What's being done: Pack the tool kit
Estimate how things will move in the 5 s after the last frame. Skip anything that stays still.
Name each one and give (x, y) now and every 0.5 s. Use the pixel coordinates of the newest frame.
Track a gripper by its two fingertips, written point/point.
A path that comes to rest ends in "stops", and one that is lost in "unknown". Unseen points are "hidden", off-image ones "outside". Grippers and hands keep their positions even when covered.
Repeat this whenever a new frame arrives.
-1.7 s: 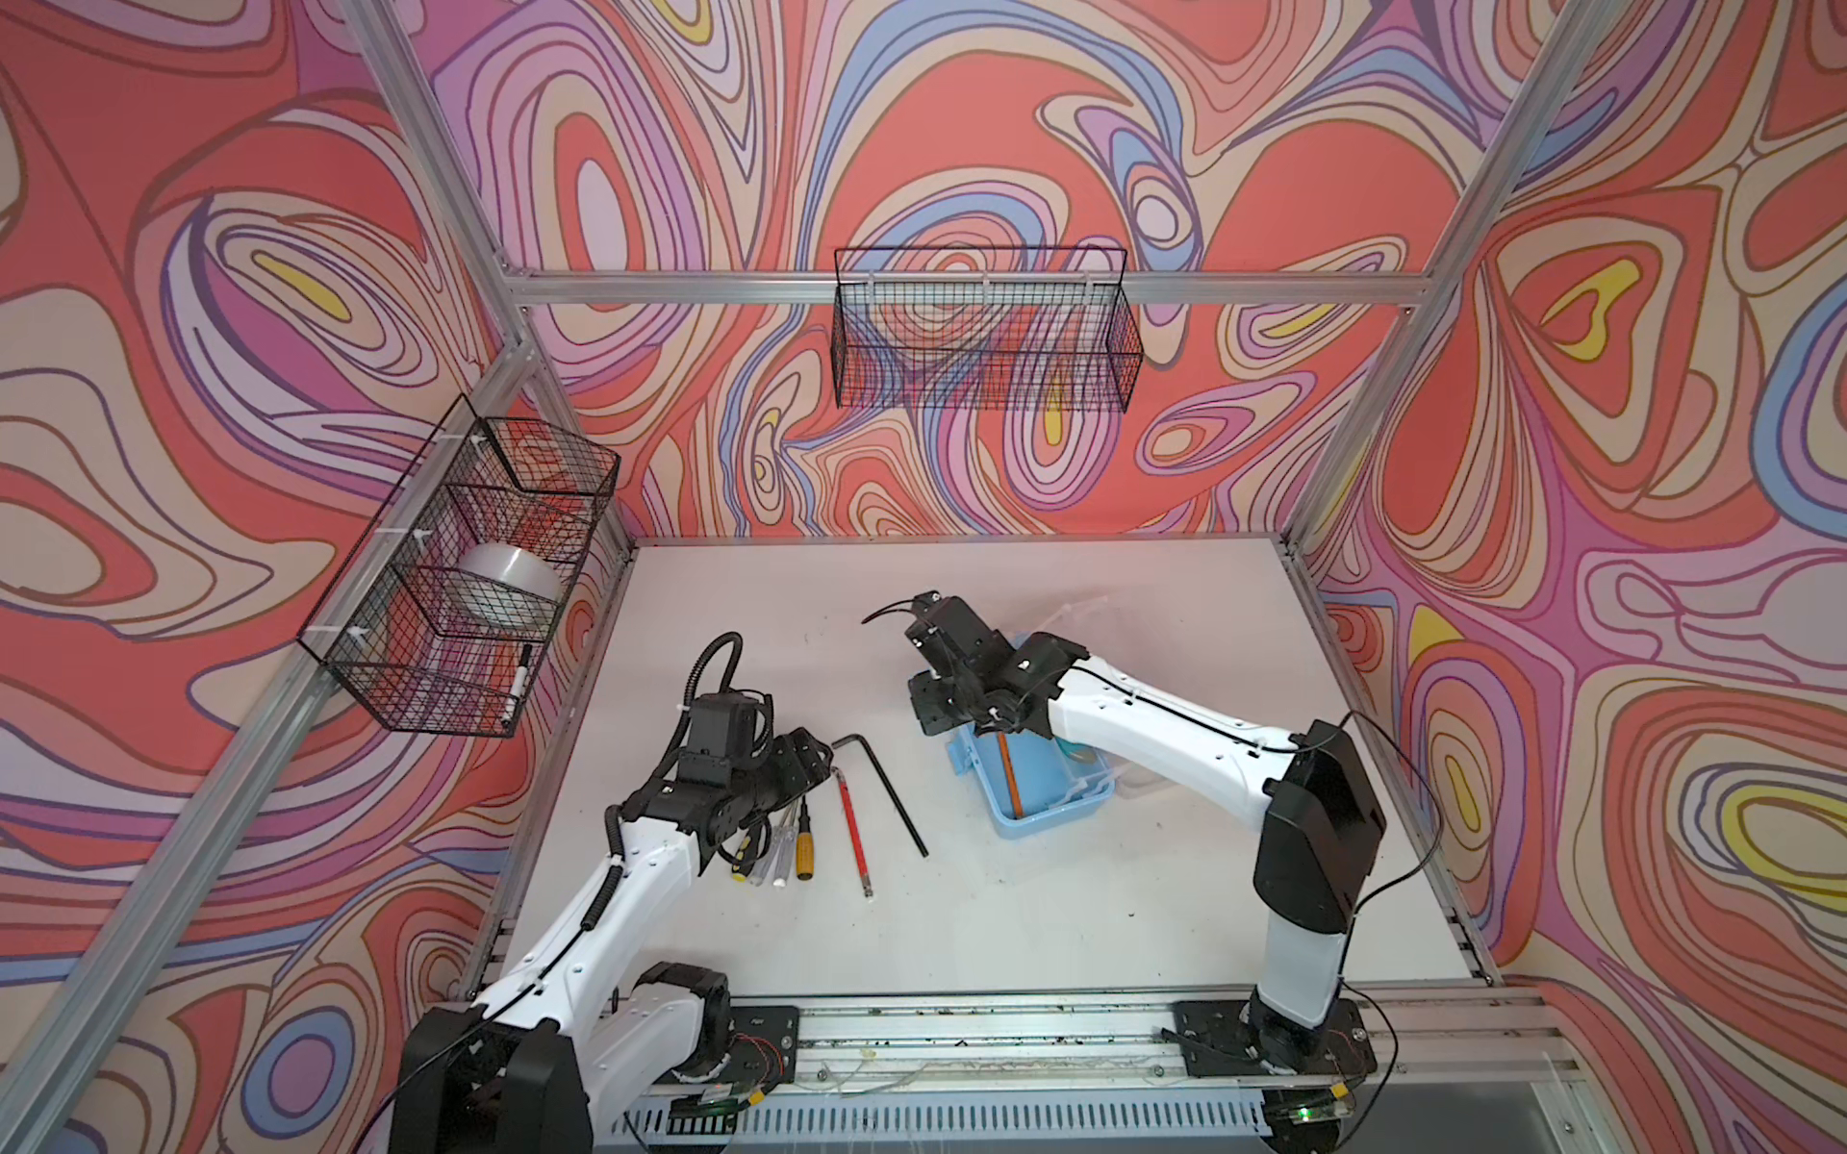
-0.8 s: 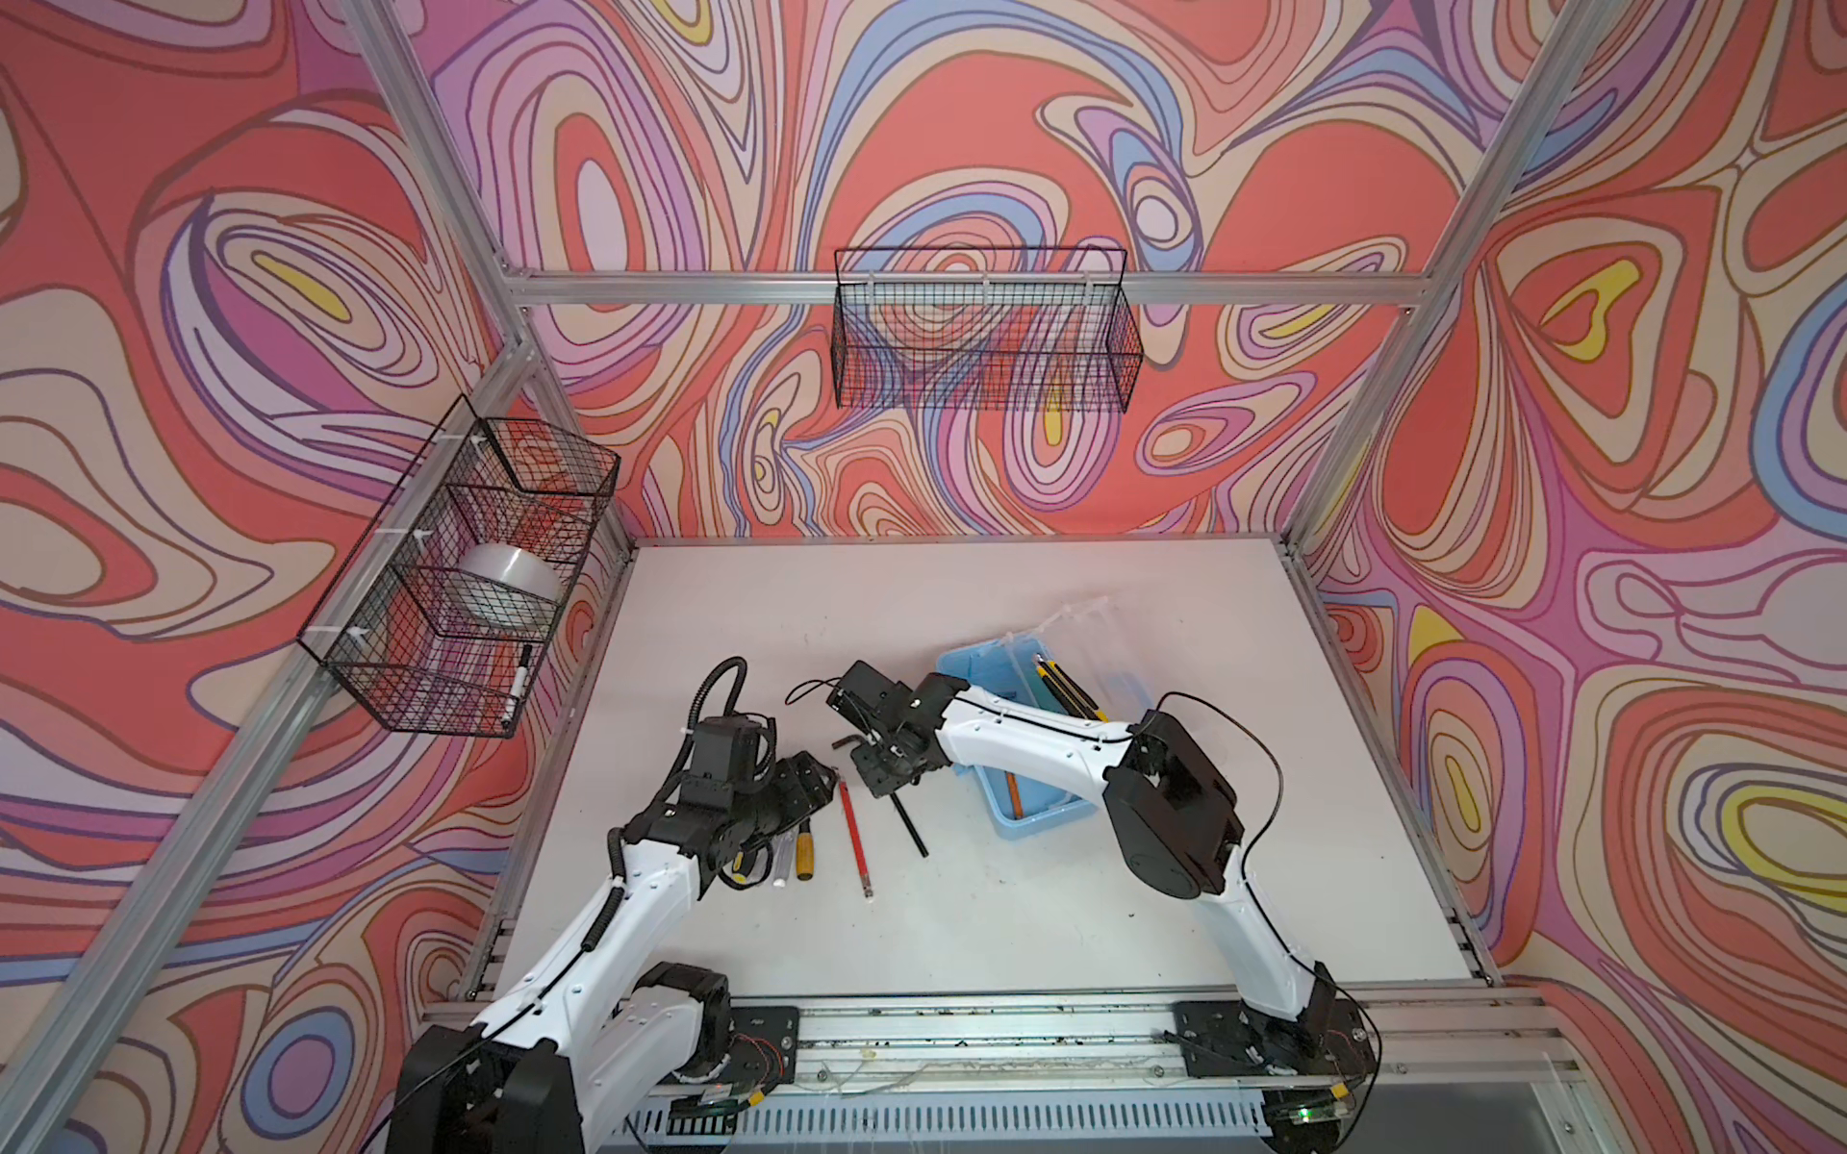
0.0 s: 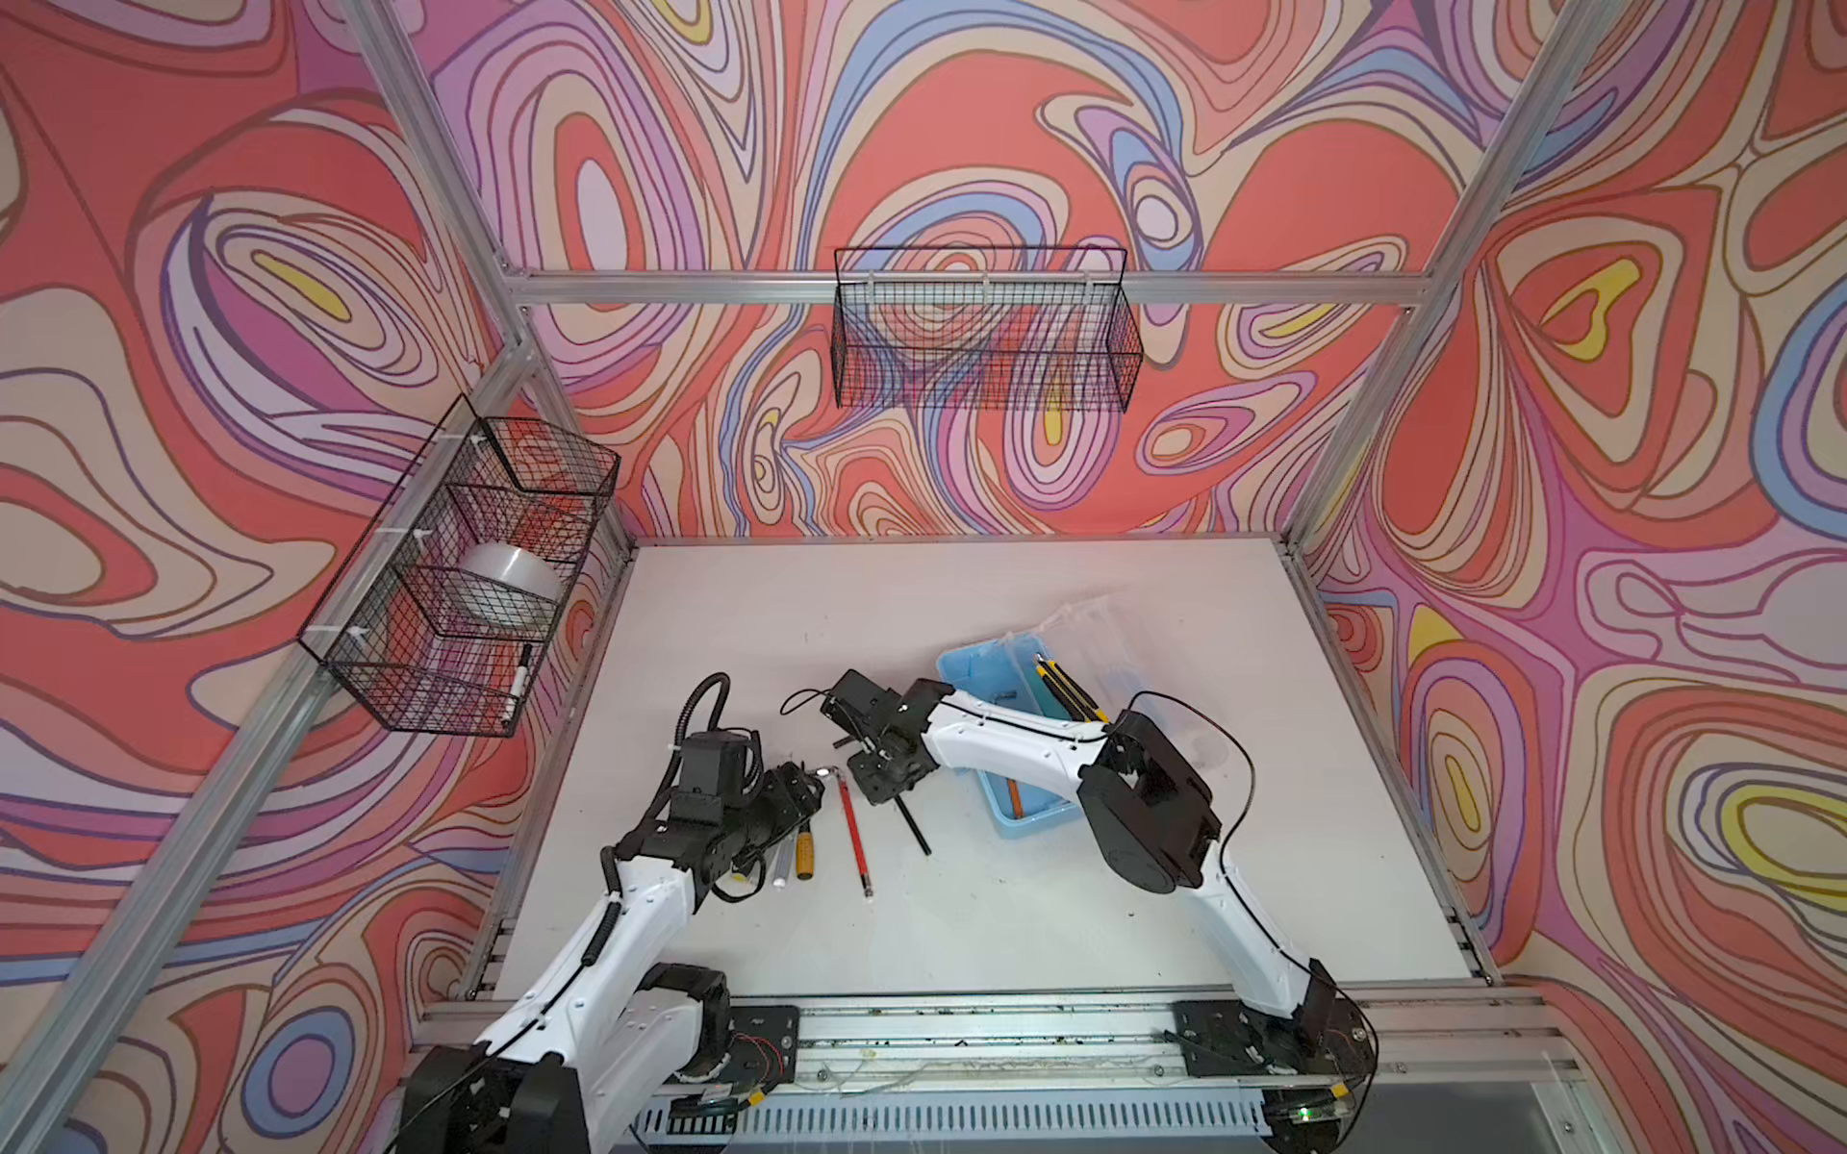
black hex key: (889, 788) (895, 785) (904, 778) (950, 739) (1021, 741) stops
robot's right gripper: (883, 779)/(889, 775) (886, 778)/(888, 777) (890, 774)/(891, 773) (953, 702)/(955, 701) (1016, 718)/(1018, 717) (1014, 730)/(1015, 730) (1005, 716)/(1018, 714) (898, 714)/(917, 707) (844, 774)/(866, 764) (834, 802)/(850, 793) (842, 811)/(856, 803)

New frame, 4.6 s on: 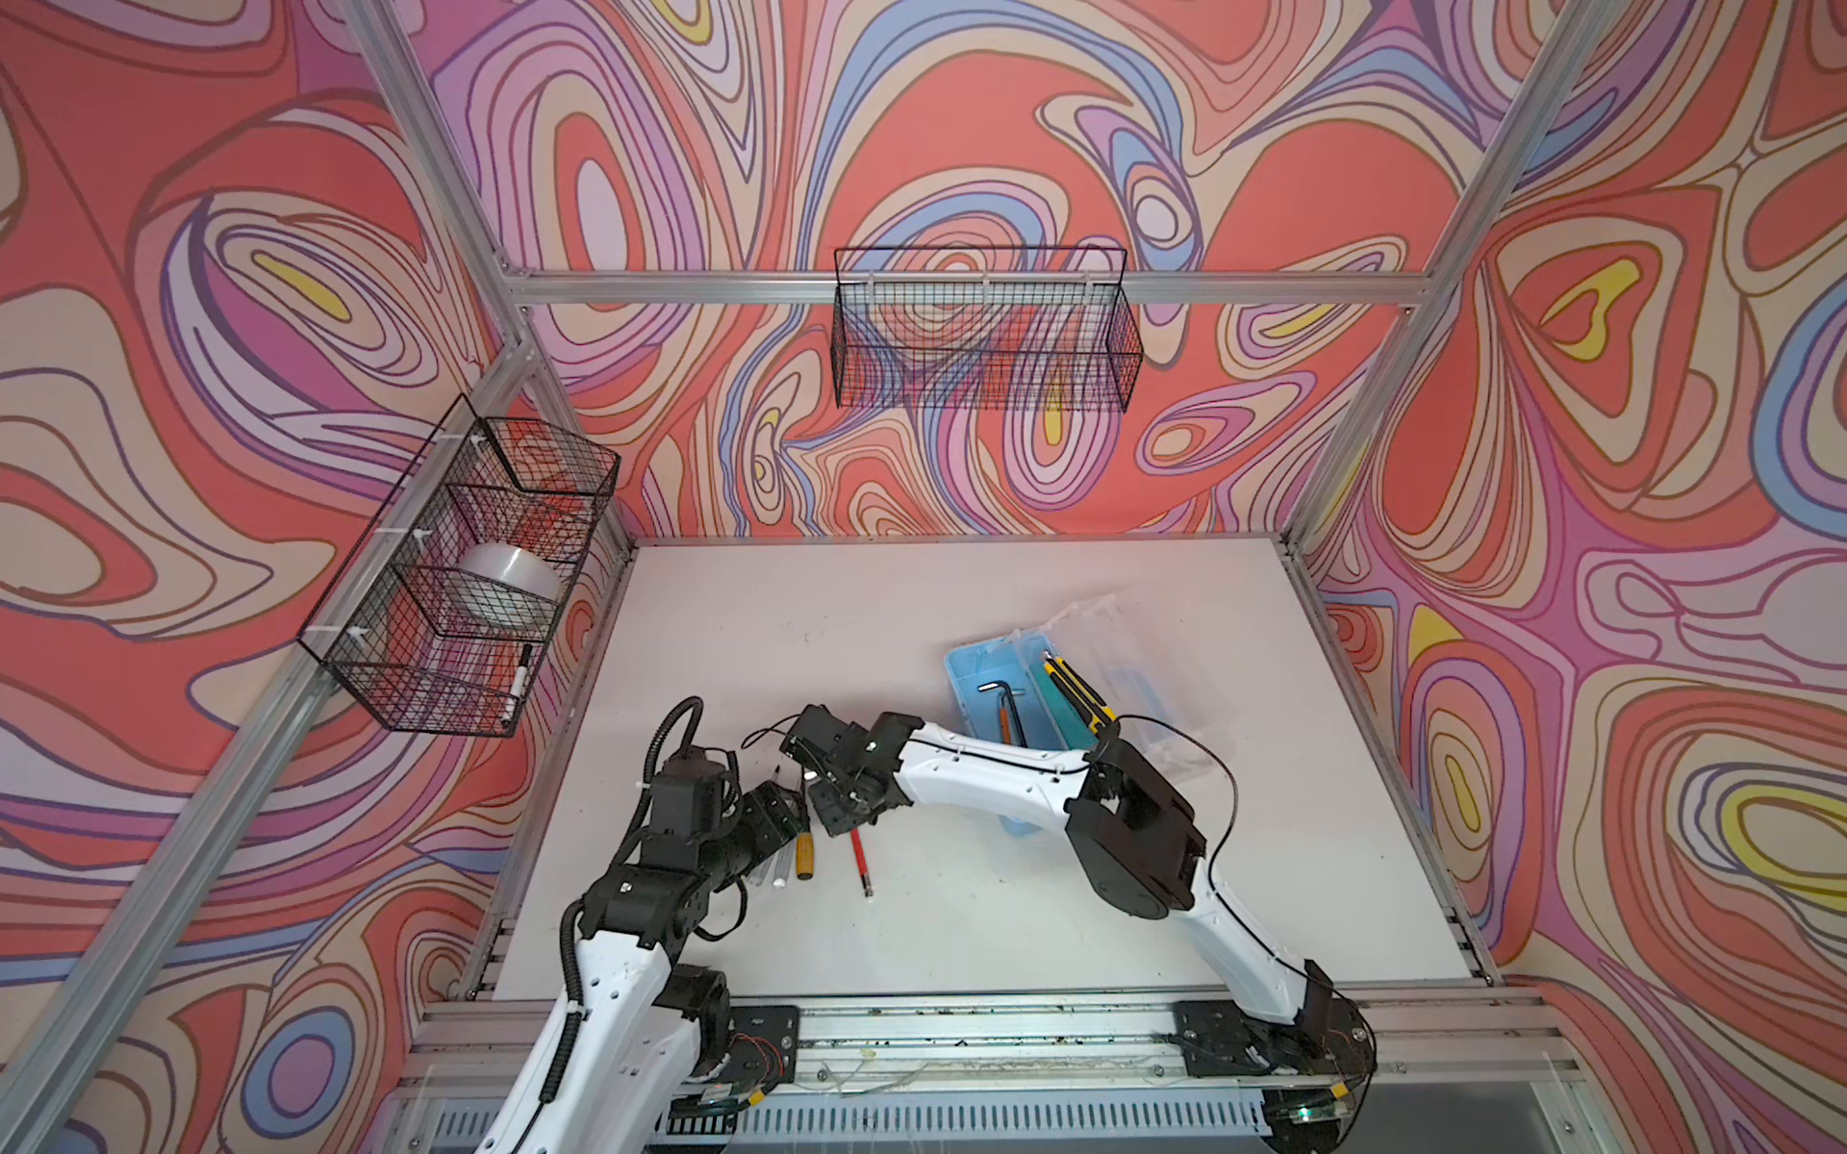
red hex key: (851, 828) (851, 828) (865, 823) (883, 813) (900, 802) (965, 753) (1020, 732) (1016, 742) (997, 744) (969, 734) (966, 736)
robot's left gripper: (758, 832)/(798, 800) (758, 837)/(799, 805) (758, 839)/(799, 806) (759, 838)/(800, 806) (762, 837)/(803, 805) (761, 819)/(802, 787) (742, 778)/(787, 747) (740, 786)/(786, 755) stops
robot's right gripper: (838, 809)/(853, 800) (842, 810)/(856, 802) (853, 802)/(861, 798) (864, 792)/(868, 790) (888, 780)/(890, 779) (943, 688)/(947, 687) (1018, 698)/(1021, 698) (1010, 718)/(1013, 718) (985, 713)/(988, 713) (959, 700)/(962, 701) (949, 694)/(952, 695)

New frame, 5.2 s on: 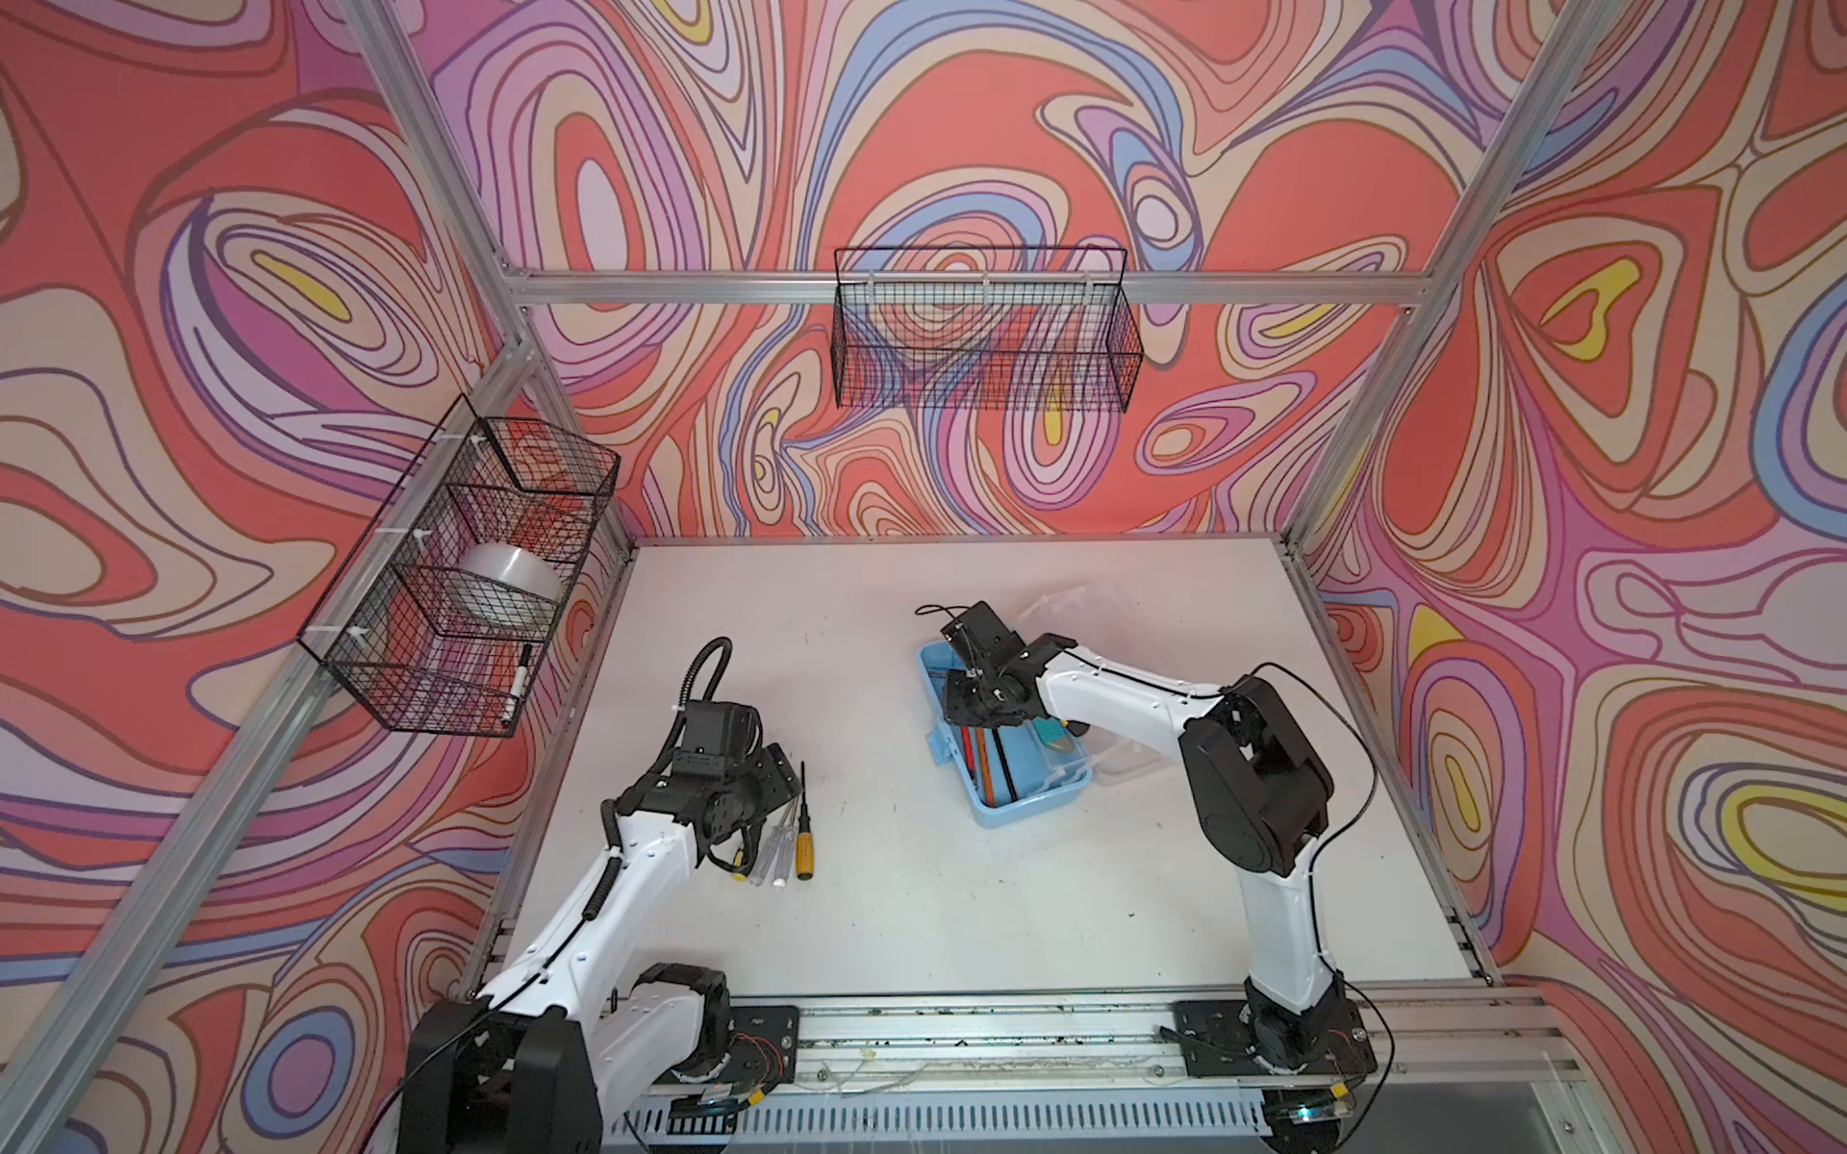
black and yellow screwdriver: (753, 834) (753, 834) (753, 834) (753, 834) (753, 834) (754, 832) (756, 826) (760, 792) (765, 750) (967, 643) (1074, 629)
robot's left gripper: (741, 803)/(789, 774) (726, 820)/(762, 799) (730, 837)/(760, 821) (737, 842)/(764, 829) (740, 836)/(764, 825) (744, 833)/(765, 825) (752, 827)/(765, 822) (751, 821)/(759, 819) (762, 737)/(769, 733) (968, 622)/(976, 619) (1071, 613)/(1078, 609)
robot's right gripper: (960, 709)/(963, 709) (961, 716)/(981, 718) (960, 694)/(978, 695) (960, 694)/(977, 695) (962, 696)/(978, 697) (966, 697)/(982, 698) (967, 696)/(982, 697) (965, 690)/(979, 691) (1007, 629)/(1022, 631) (1189, 610)/(1204, 621) (1239, 640)/(1253, 653)

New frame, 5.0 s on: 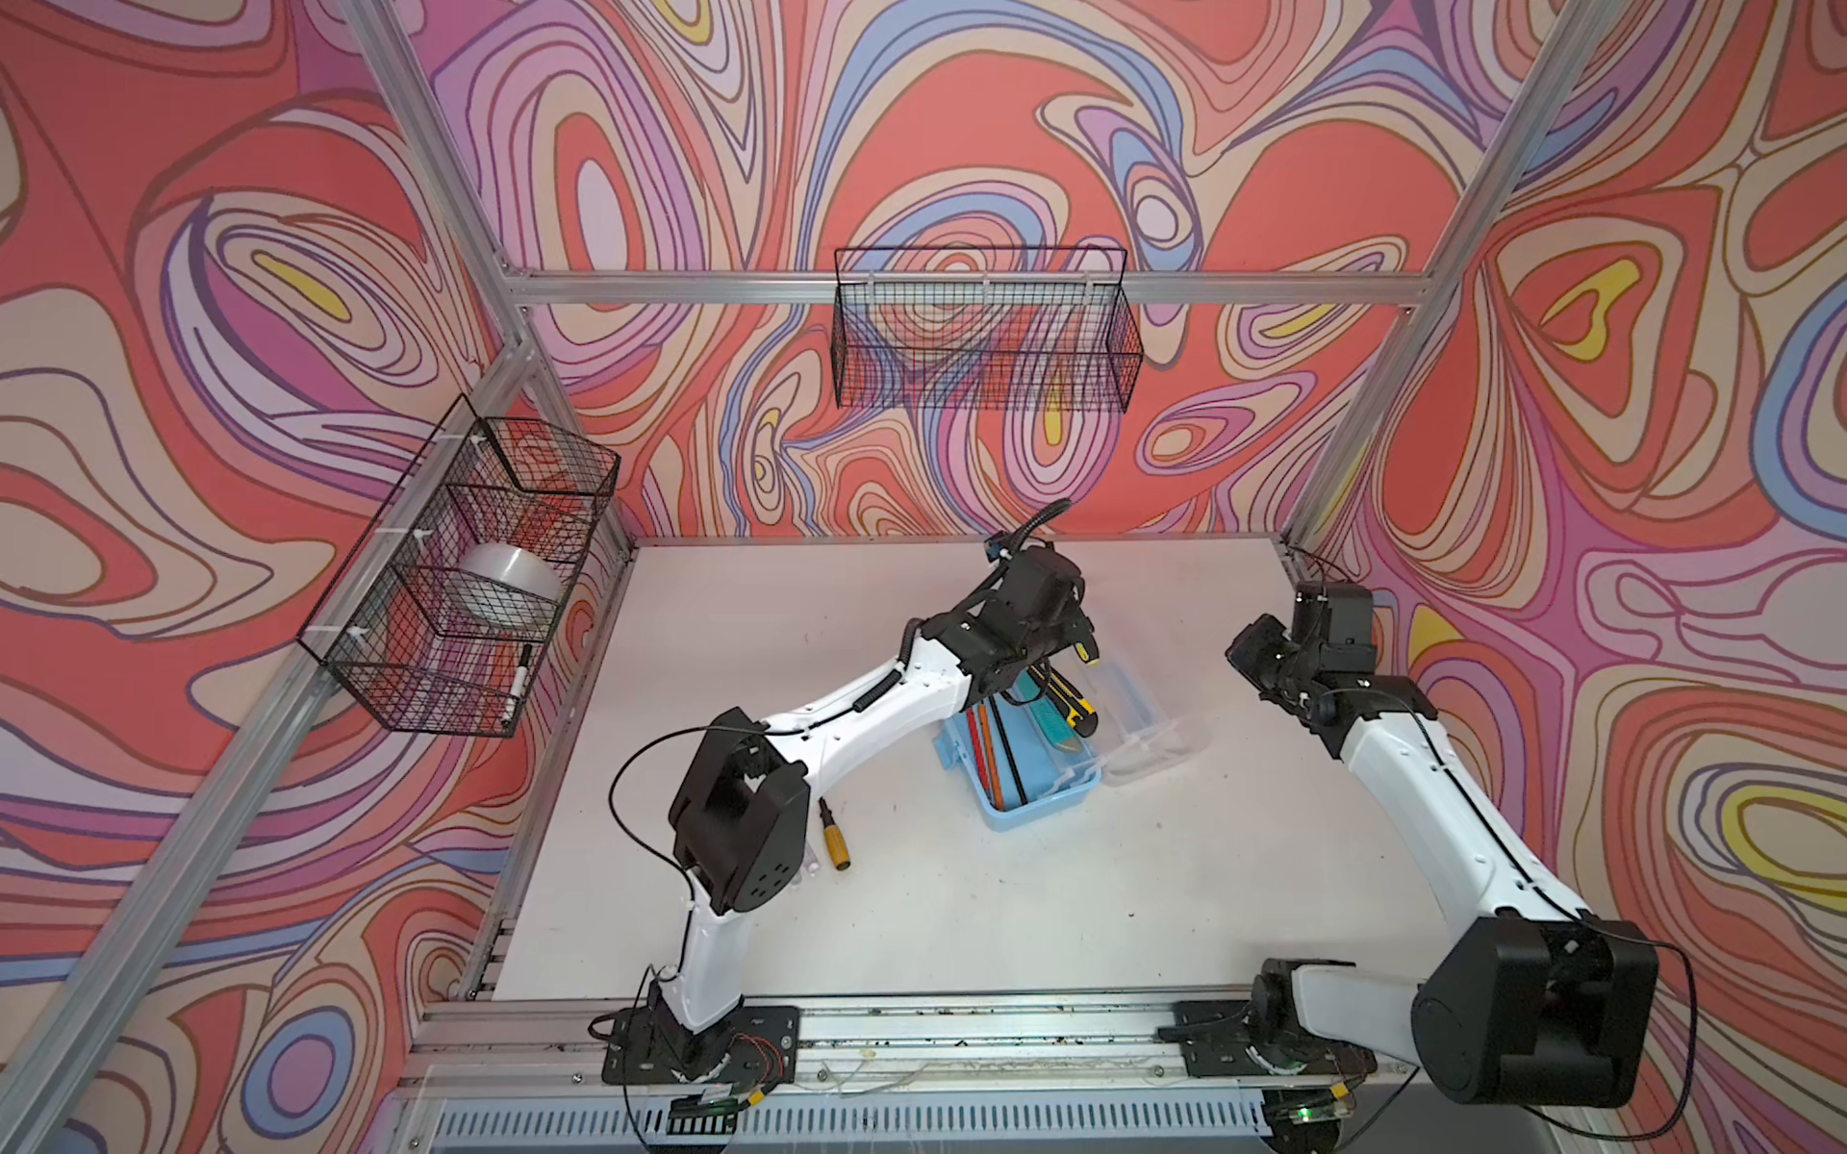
red hex key: (981, 750) (981, 750) (981, 750) (970, 750) (946, 746) stops
black and yellow screwdriver: (1074, 629) (1105, 655) (1113, 664) (1113, 673) (1092, 683) stops
robot's left gripper: (1071, 613)/(1078, 609) (1102, 643)/(1108, 639) (1102, 659)/(1115, 652) (1091, 655)/(1120, 641) (1032, 637)/(1065, 623) (860, 702)/(907, 686) (716, 820)/(750, 781) (716, 851)/(742, 806) stops
robot's right gripper: (1239, 640)/(1253, 653) (1236, 663)/(1247, 676) (1207, 665)/(1216, 675) (1187, 672)/(1195, 682) (1162, 682)/(1171, 691) (1061, 613)/(1090, 617) (847, 752)/(873, 741) (795, 824)/(814, 812) (801, 842)/(816, 832) stops

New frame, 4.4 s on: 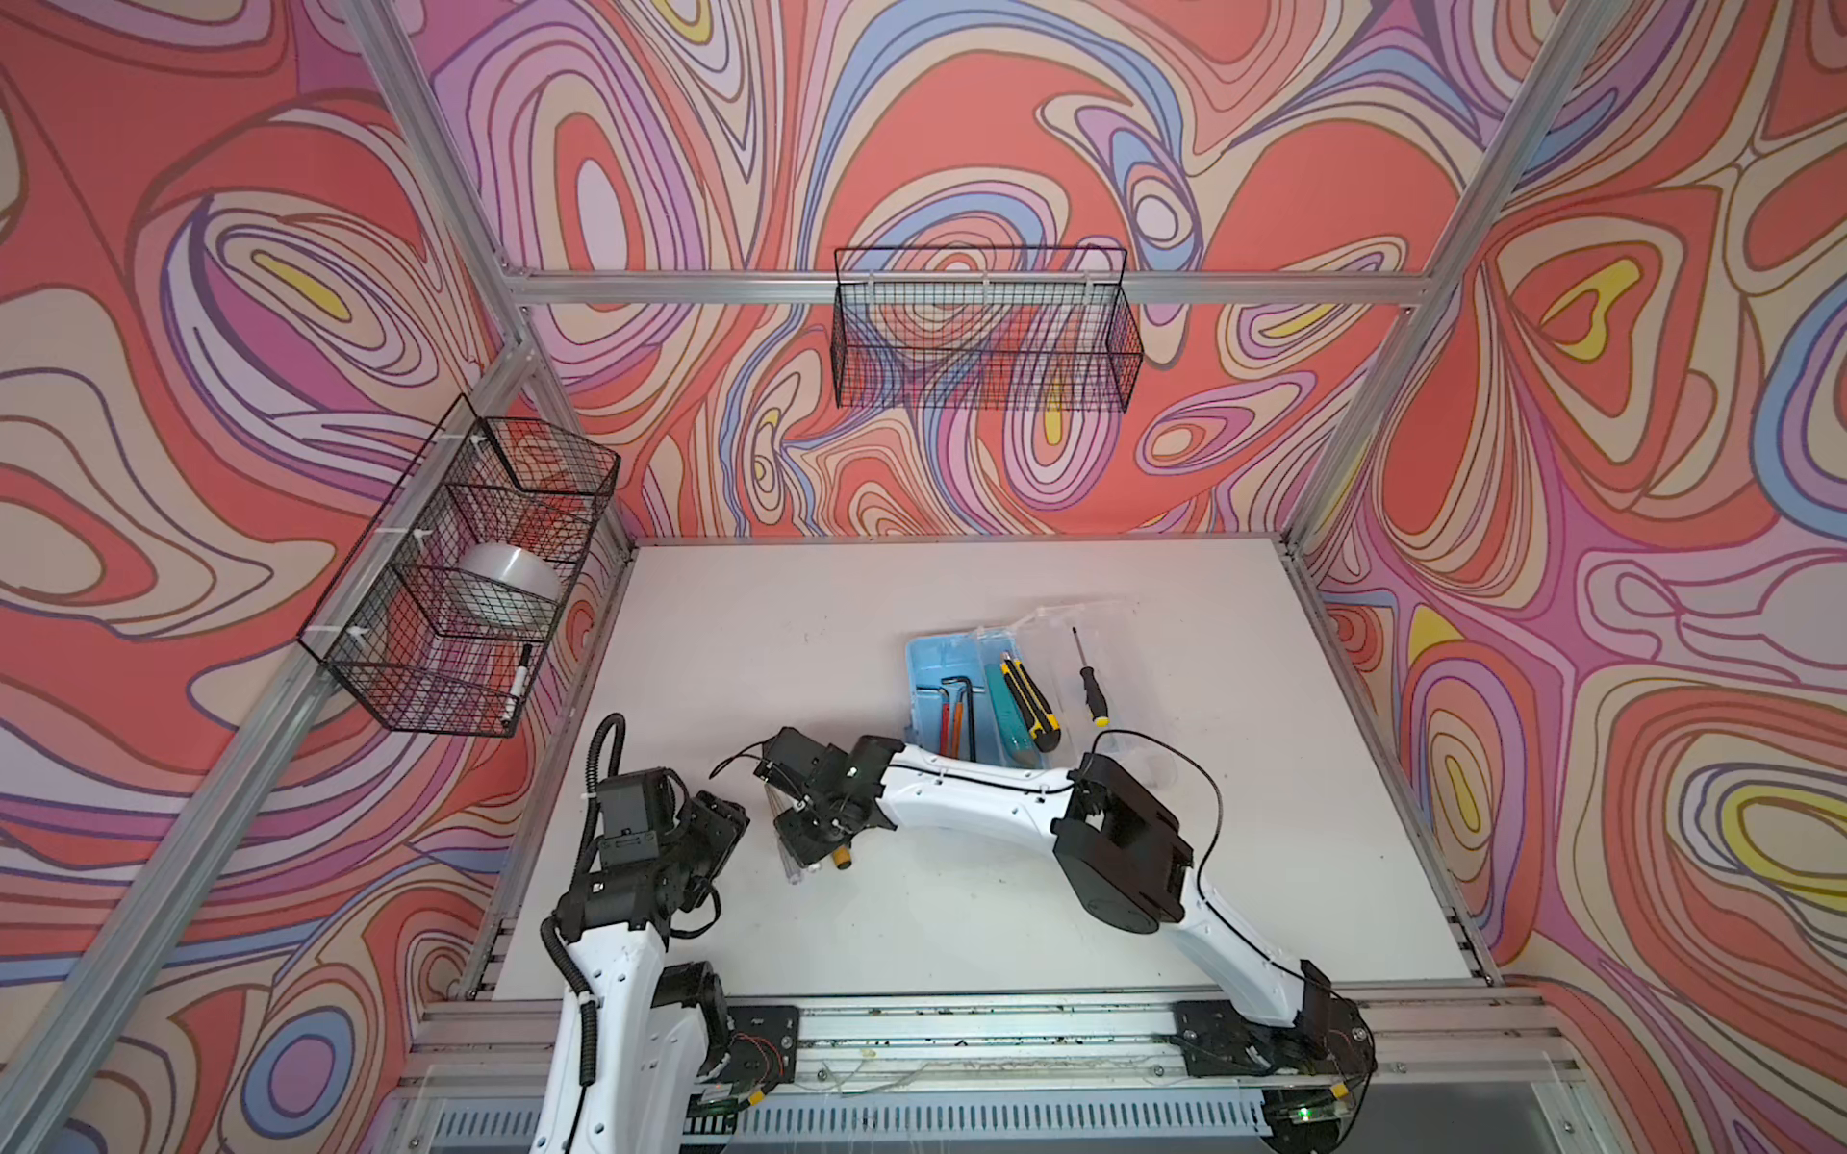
clear-handled screwdriver: (797, 831) hidden hidden hidden hidden hidden hidden hidden (1079, 687) hidden (1076, 687)
robot's left gripper: (713, 856)/(739, 811) (713, 857)/(739, 812) (714, 861)/(740, 816) (716, 863)/(741, 818) (715, 861)/(740, 817) (720, 849)/(746, 809) (735, 854)/(764, 818) (730, 834)/(762, 800) (734, 833)/(767, 800) (744, 817)/(786, 794) (738, 855)/(780, 829)
robot's right gripper: (797, 844)/(811, 835) (795, 843)/(809, 833) (803, 838)/(812, 832) (800, 834)/(808, 828) (840, 762)/(848, 758) (1035, 653)/(1044, 653) (1068, 669)/(1077, 669) (1075, 681)/(1083, 681) (1070, 683)/(1089, 682) (994, 676)/(1014, 672) (874, 786)/(899, 773)

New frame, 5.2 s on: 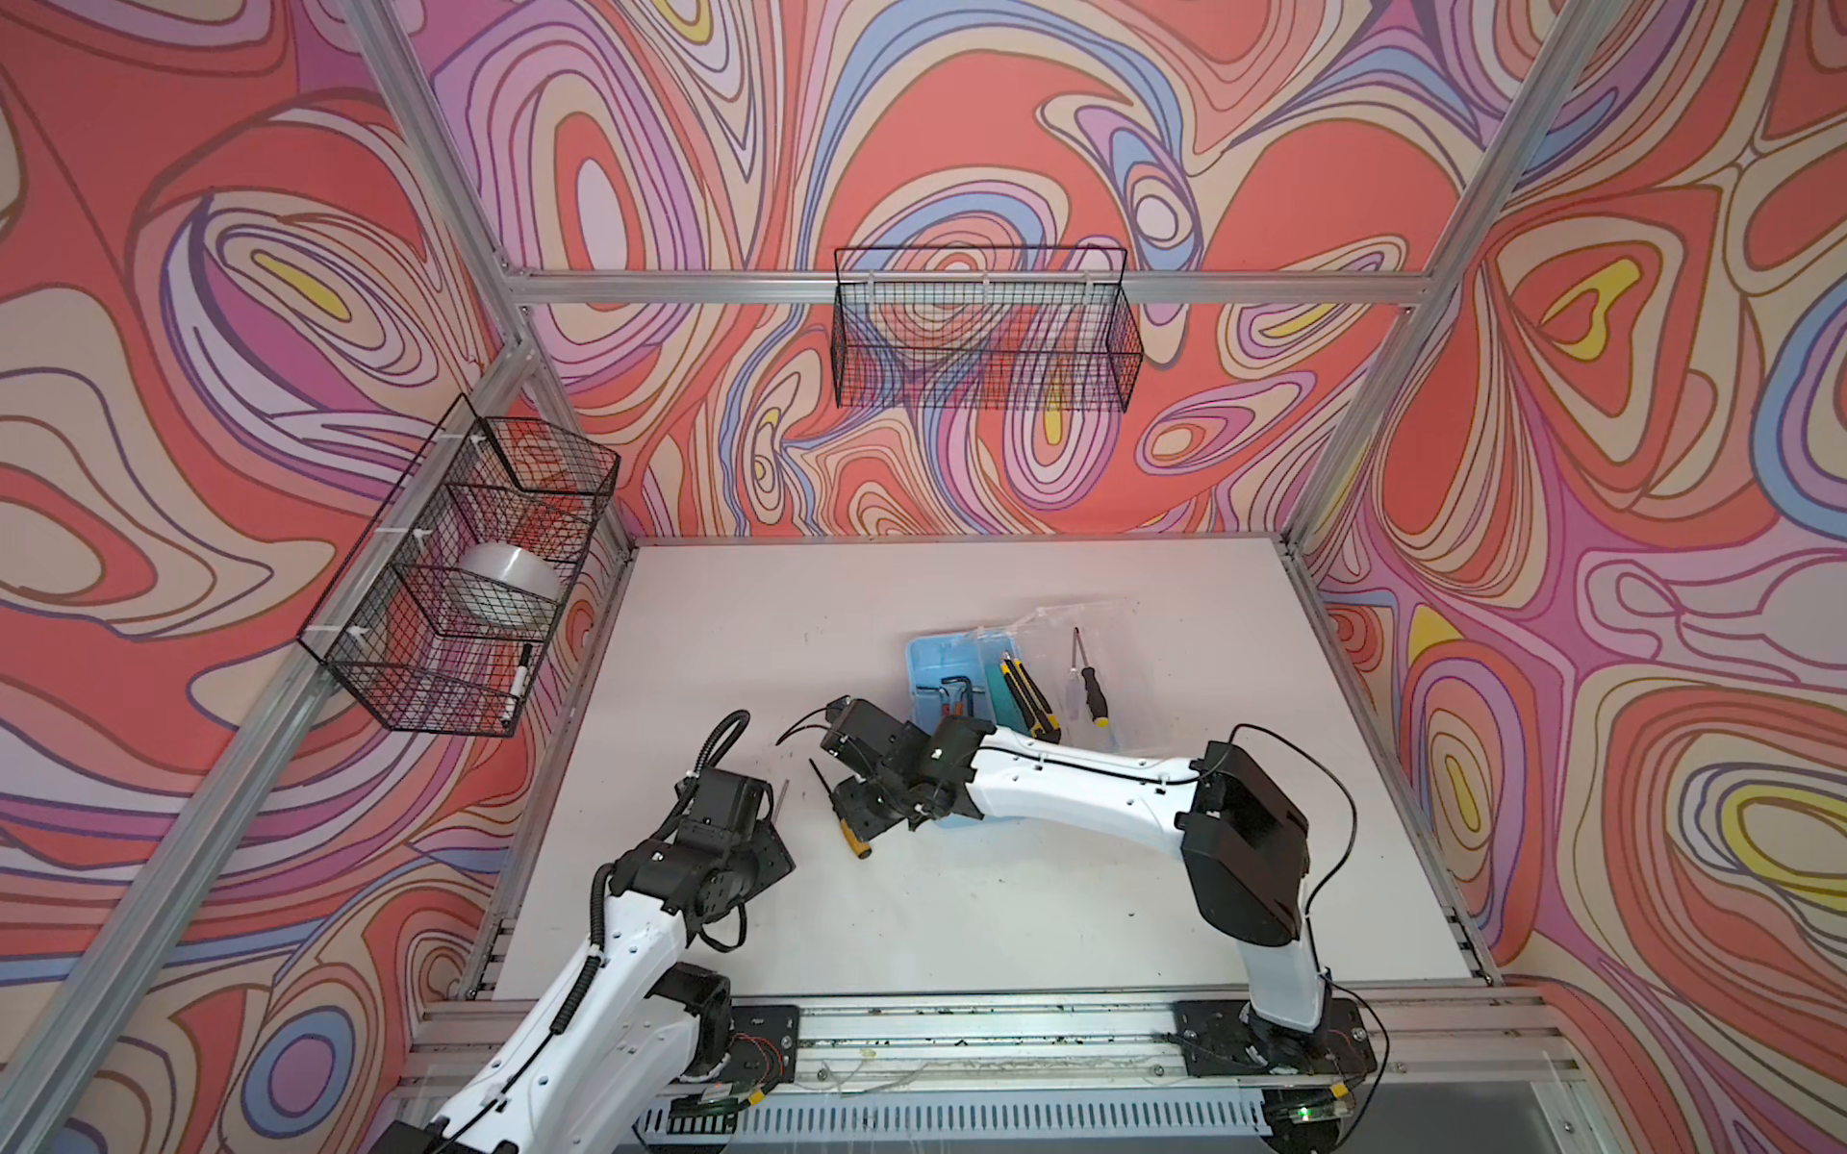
orange-handled screwdriver: (846, 814) (846, 814) hidden hidden hidden hidden hidden hidden hidden hidden (1131, 678)
robot's left gripper: (736, 879)/(778, 851) (740, 885)/(779, 854) (742, 885)/(780, 854) (742, 884)/(781, 853) (743, 879)/(782, 850) (746, 850)/(786, 822) (754, 828)/(794, 802) stops
robot's right gripper: (847, 811)/(872, 796) (842, 826)/(861, 815) (842, 832)/(860, 821) (847, 832)/(858, 825) (854, 824)/(865, 817) (933, 705)/(945, 701) (1107, 670)/(1120, 668) (1123, 682)/(1136, 681) (1117, 690)/(1130, 688) (1112, 684)/(1139, 681) (1109, 654)/(1133, 654)

